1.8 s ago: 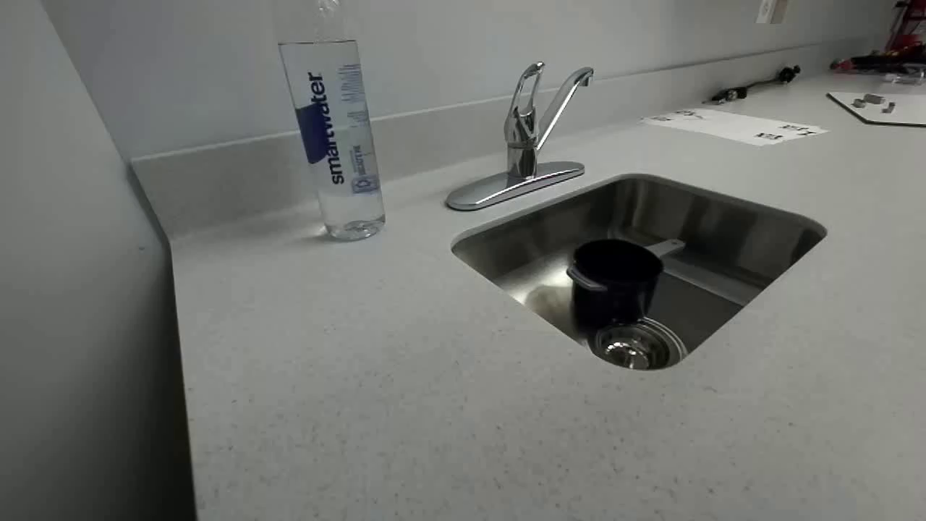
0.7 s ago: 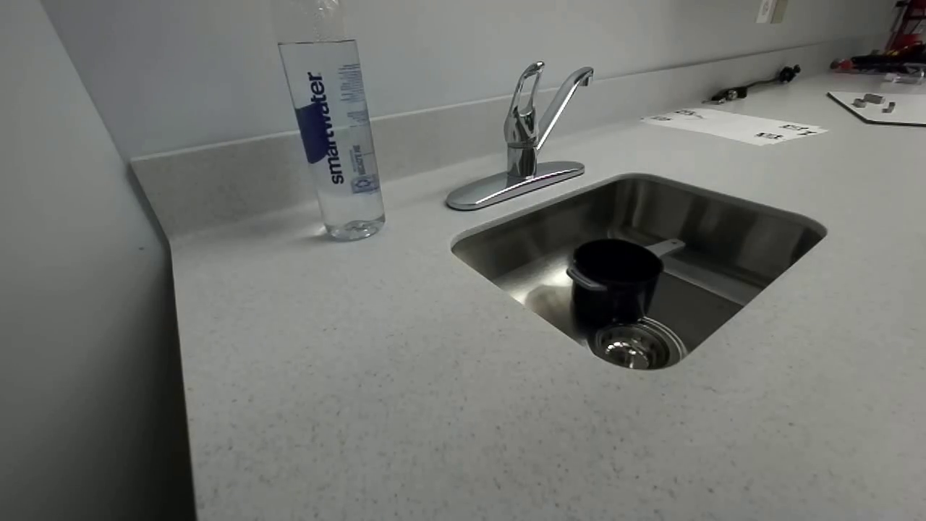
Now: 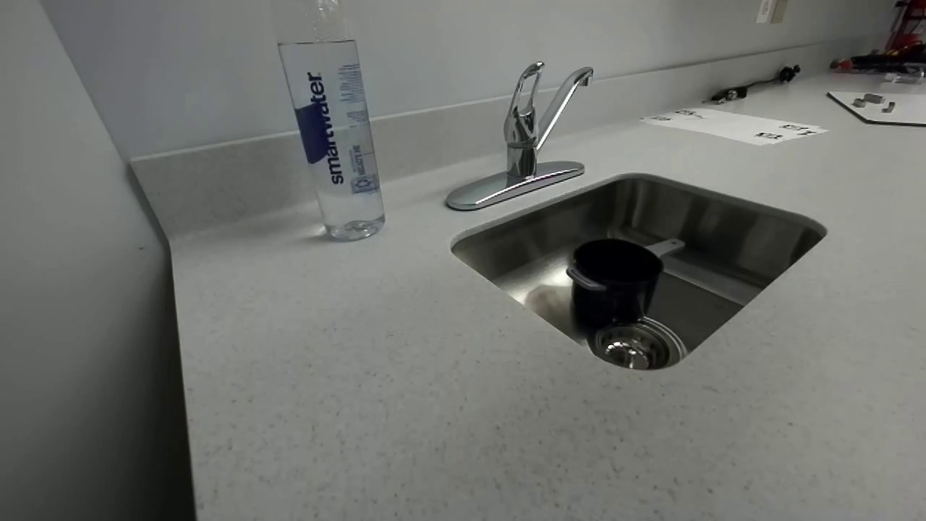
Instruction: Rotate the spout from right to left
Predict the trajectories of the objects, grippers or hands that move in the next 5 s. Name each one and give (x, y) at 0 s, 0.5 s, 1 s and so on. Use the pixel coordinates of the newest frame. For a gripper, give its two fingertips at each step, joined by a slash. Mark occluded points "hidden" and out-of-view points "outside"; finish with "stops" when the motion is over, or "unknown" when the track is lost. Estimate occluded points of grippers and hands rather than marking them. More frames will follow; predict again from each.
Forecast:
gripper: outside outside (814, 54)/(779, 68) (792, 46)/(752, 57) (792, 48)/(752, 61) (770, 78)/(733, 92) (696, 85)/(663, 97) (641, 59)/(606, 64) (608, 50)/(572, 54) (583, 56)/(546, 61) (575, 69)/(536, 74)

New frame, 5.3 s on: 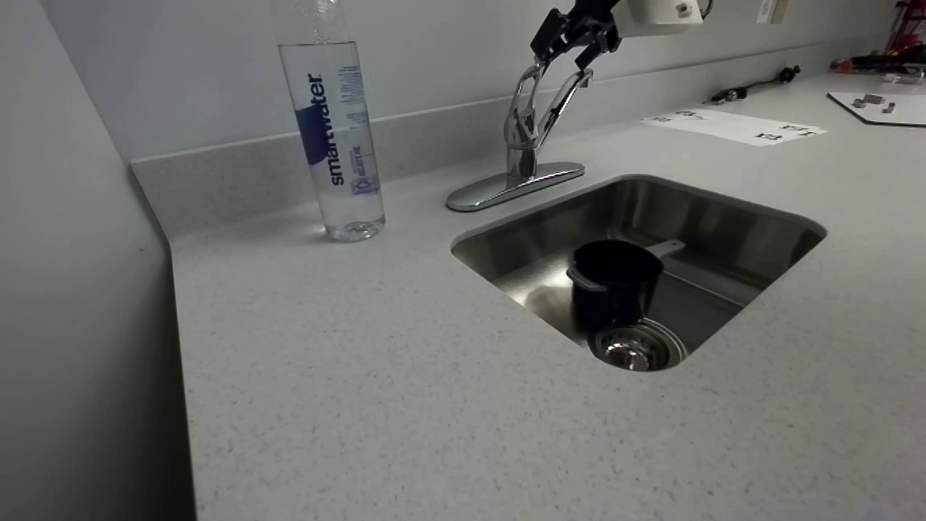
chrome faucet spout: (563, 104) (563, 104) (563, 104) (565, 105) (574, 107) (593, 110) (608, 112) (617, 114) (609, 119) (586, 126) (552, 131)
gripper: (574, 74)/(535, 78) (572, 75)/(530, 77) (563, 65)/(520, 63) (564, 78)/(521, 78) (586, 82)/(544, 88) (620, 93)/(581, 103) (640, 107)/(605, 119) (648, 108)/(617, 121) (641, 117)/(615, 130) (612, 133)/(591, 149) (561, 143)/(534, 162)

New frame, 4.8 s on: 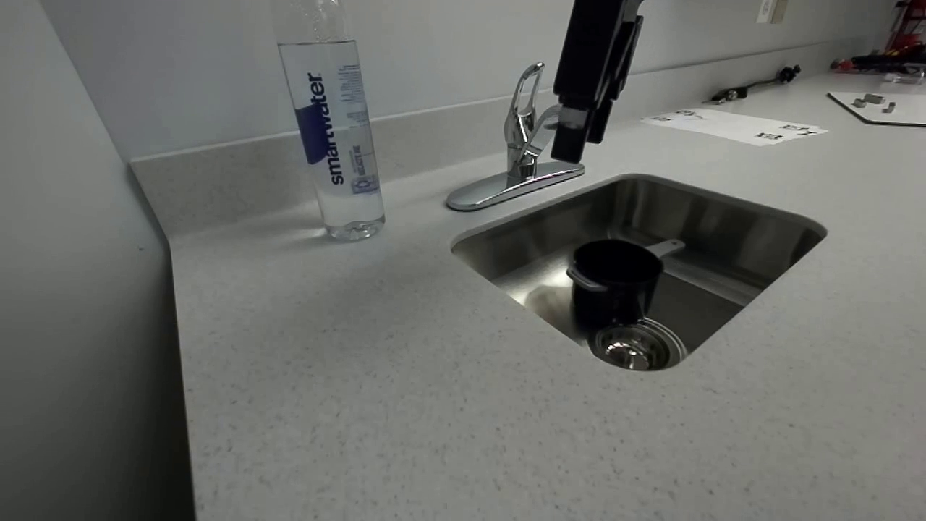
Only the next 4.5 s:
gripper: (587, 142)/(565, 160) (506, 130)/(459, 146) (482, 104)/(421, 108) (512, 42)/(459, 21) outside outside outside stops

